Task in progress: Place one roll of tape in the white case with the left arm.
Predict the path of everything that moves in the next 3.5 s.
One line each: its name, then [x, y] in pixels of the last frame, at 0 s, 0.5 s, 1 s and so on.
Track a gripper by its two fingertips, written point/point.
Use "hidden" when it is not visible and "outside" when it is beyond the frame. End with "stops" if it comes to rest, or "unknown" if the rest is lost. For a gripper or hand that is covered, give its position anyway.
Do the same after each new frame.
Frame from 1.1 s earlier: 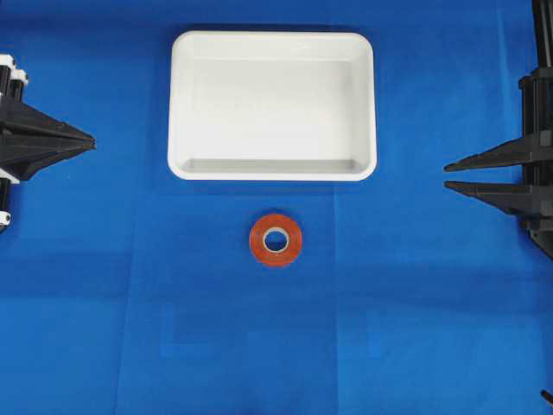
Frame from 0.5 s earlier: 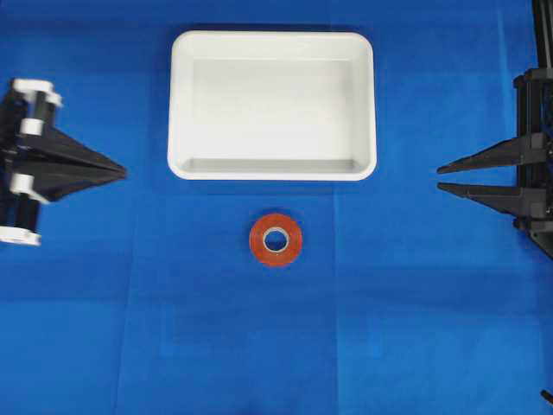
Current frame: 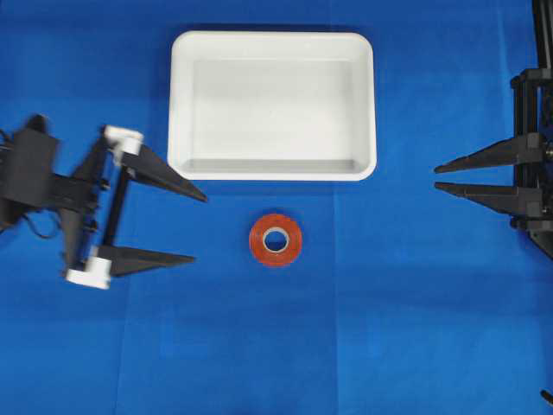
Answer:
orange-red tape roll: [276, 240] [276, 240] [276, 240] [275, 240] [273, 229] [269, 177] [272, 106] [270, 109]
robot's left gripper: [208, 194]/[190, 269] [261, 220]/[249, 284] [276, 234]/[267, 290] [279, 236]/[271, 288] [271, 243]/[269, 261] [282, 171]/[280, 191] [278, 114]/[280, 131] [271, 97]/[276, 144]
robot's right gripper: [445, 159]/[445, 159] [440, 161]/[440, 160] [434, 163]/[434, 163] [432, 164]/[432, 164] [430, 165]/[430, 164] [429, 165]/[429, 165] [425, 168]/[425, 168] [423, 168]/[423, 168]

